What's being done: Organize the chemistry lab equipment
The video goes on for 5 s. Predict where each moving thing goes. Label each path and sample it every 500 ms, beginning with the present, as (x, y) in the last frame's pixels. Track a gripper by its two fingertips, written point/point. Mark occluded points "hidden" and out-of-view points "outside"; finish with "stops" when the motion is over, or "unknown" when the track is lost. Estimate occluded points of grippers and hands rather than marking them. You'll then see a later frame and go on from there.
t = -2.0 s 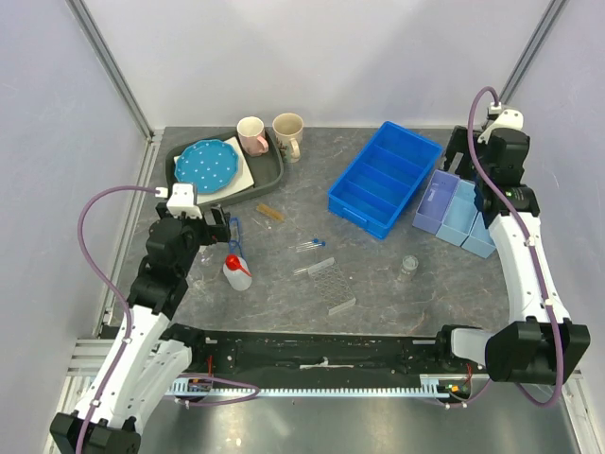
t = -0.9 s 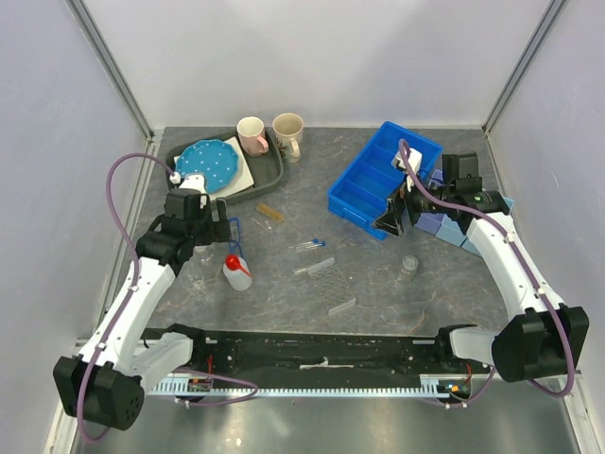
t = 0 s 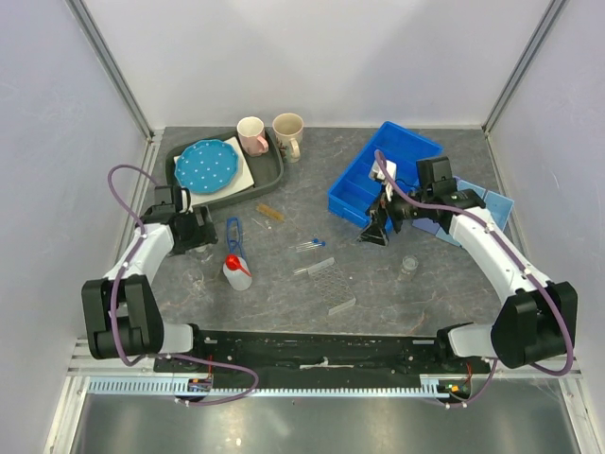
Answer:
round glass flask with white stopper: (202, 252) (203, 251) (204, 247) (214, 236) (252, 216) (333, 193) (360, 196) (359, 205) stops
robot's left gripper: (186, 251)/(215, 241) (192, 254)/(218, 245) (193, 253)/(218, 244) (202, 238)/(226, 229) (245, 215)/(268, 211) (330, 190)/(351, 189) (356, 193)/(378, 192) (350, 204)/(374, 209) (348, 206)/(375, 213) (351, 193)/(379, 200) (332, 159)/(364, 168)
robot's right gripper: (357, 237)/(366, 214) (356, 242)/(364, 219) (356, 243)/(364, 220) (354, 247)/(360, 223) (352, 238)/(359, 214) (391, 201)/(409, 183) (399, 200)/(417, 185) (397, 203)/(414, 188) (396, 204)/(414, 190) (397, 204)/(415, 189) (403, 215)/(418, 194)

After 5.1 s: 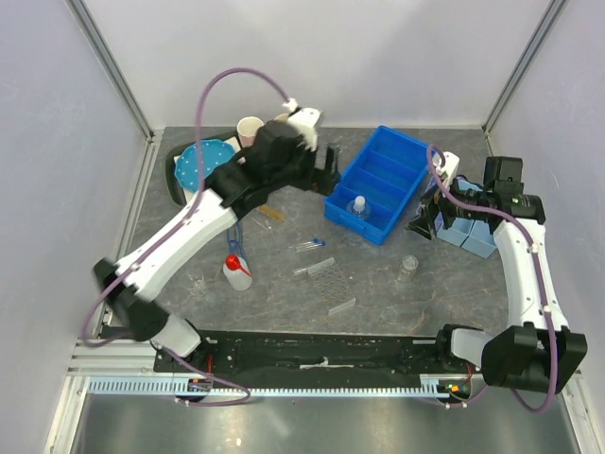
small clear glass jar: (408, 268) (408, 268) (408, 268) (408, 268) (408, 268) (408, 268) (408, 242) (387, 188) (375, 187) hidden (372, 189)
robot's left gripper: (307, 165)/(340, 177) (221, 207)/(256, 215) (216, 221)/(249, 228) (210, 222)/(245, 228) stops
robot's right gripper: (405, 224)/(419, 200) (408, 263)/(418, 235) (411, 286)/(413, 255) (403, 280)/(404, 249) (404, 281)/(405, 255) (402, 274)/(404, 260) (398, 248)/(403, 234) (383, 183)/(393, 172) (370, 186)/(381, 177) (368, 194)/(378, 186) (365, 193)/(382, 180)

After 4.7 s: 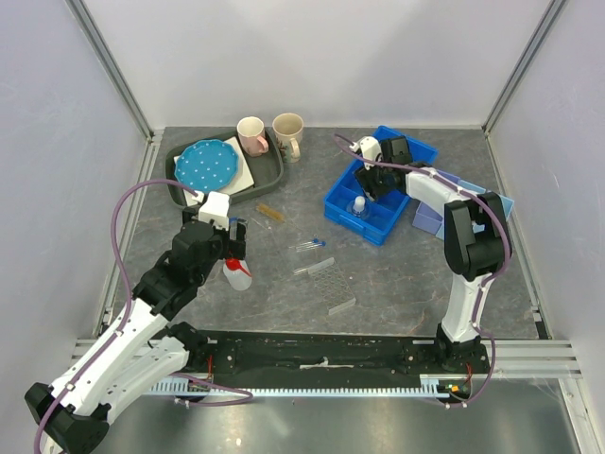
wash bottle with red cap: (237, 272) (237, 272) (237, 272) (237, 272) (237, 272) (237, 272) (266, 266) (304, 256) (317, 248) (354, 205) (395, 153)
robot's left gripper: (210, 224)/(243, 231) (209, 223)/(242, 230) (218, 226)/(251, 234) (221, 263)/(253, 257) (220, 273)/(250, 257) (229, 268)/(239, 263) (245, 262)/(254, 258) (290, 248)/(297, 246) (300, 239)/(305, 238) (260, 220)/(281, 220) (223, 238)/(252, 243)
robot's right gripper: (366, 195)/(380, 184) (366, 186)/(383, 173) (364, 179)/(380, 158) (360, 226)/(372, 202) (359, 231)/(369, 207) (357, 233)/(367, 208) (355, 256)/(355, 226) (330, 277)/(320, 245) (318, 266)/(316, 245) (340, 228)/(344, 218) (391, 163)/(399, 154)

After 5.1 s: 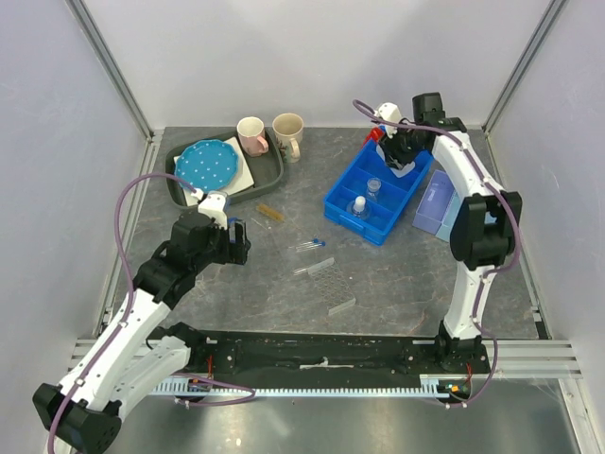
wash bottle with red cap: (392, 153) (390, 165) (388, 174) stops
robot's left gripper: (220, 238)/(249, 243) (215, 233)/(244, 237) (215, 233)/(245, 237) (215, 233)/(245, 238) (213, 233)/(244, 238) (219, 244)/(249, 242) (205, 265)/(217, 259) (185, 273)/(200, 263) (178, 287)/(189, 276) (181, 296)/(190, 286) (188, 290)/(191, 287)
robot's right gripper: (388, 164)/(395, 156) (387, 177)/(394, 169) (387, 180)/(399, 165) (384, 166)/(401, 145) (384, 177)/(407, 159) (373, 196)/(390, 177) (368, 211)/(381, 193) (366, 221)/(377, 203) (366, 224)/(376, 206) (366, 226)/(376, 207) (367, 229)/(375, 210)

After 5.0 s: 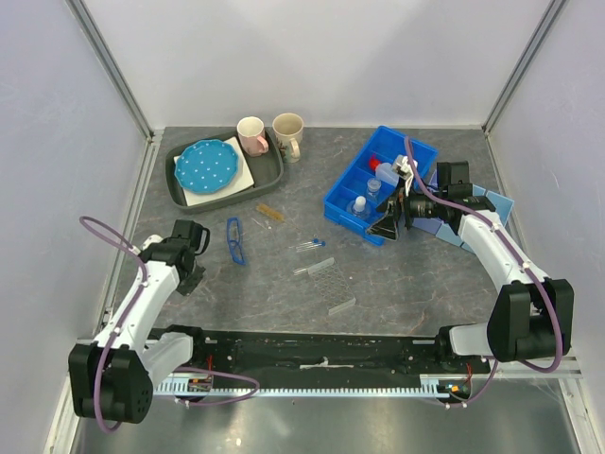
clear glass beaker: (197, 282) (208, 274) (271, 258) (306, 243) (310, 243) (309, 243) (309, 240) (336, 212) (392, 151) (400, 139) (399, 149)
robot's left gripper: (189, 288)/(190, 287) (201, 274)/(201, 274) (255, 247)/(255, 247) (296, 236)/(296, 236) (298, 240)/(298, 240) (297, 241)/(297, 241) (295, 242)/(297, 241) (292, 238)/(311, 232) (236, 213)/(263, 210) (231, 226)/(260, 231) (231, 226)/(260, 231)
robot's right gripper: (367, 230)/(375, 210) (366, 233)/(374, 213) (338, 248)/(341, 221) (311, 243)/(324, 216) (312, 229)/(326, 213) (309, 233)/(313, 228) (309, 232)/(310, 231) (322, 225)/(322, 224) (402, 141)/(402, 141) (409, 133)/(409, 133) (407, 147)/(408, 147)

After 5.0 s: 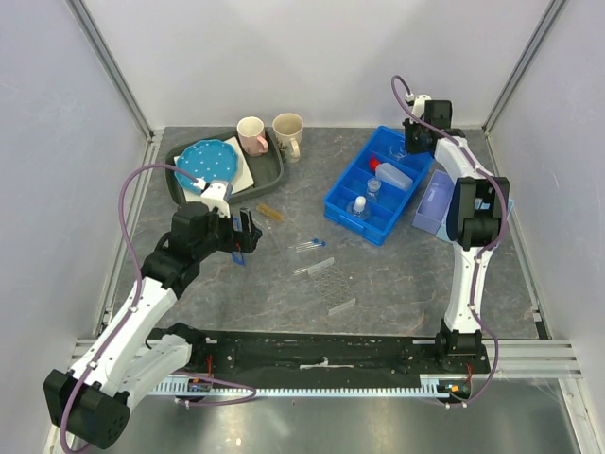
blue safety glasses: (235, 241) (235, 241) (235, 241) (235, 241) (235, 241) (235, 241) (235, 241) (247, 232) (271, 225) (295, 222) (299, 223)
robot's left gripper: (231, 227)/(260, 231) (235, 232)/(263, 236) (241, 247)/(266, 245) (234, 255)/(261, 249) (223, 240)/(238, 239) (225, 238)/(234, 238) (228, 239)/(228, 239) (240, 230)/(240, 230) (277, 229)/(277, 229) (282, 224)/(282, 224) (284, 226)/(284, 226)
robot's right gripper: (406, 148)/(408, 147) (401, 148)/(413, 146) (400, 142)/(428, 133) (385, 179)/(406, 168) (379, 197)/(395, 185) (378, 197)/(393, 186) (377, 198)/(393, 186) (332, 226)/(342, 206) (293, 235)/(307, 210) (295, 226)/(313, 207) (297, 222)/(300, 219)

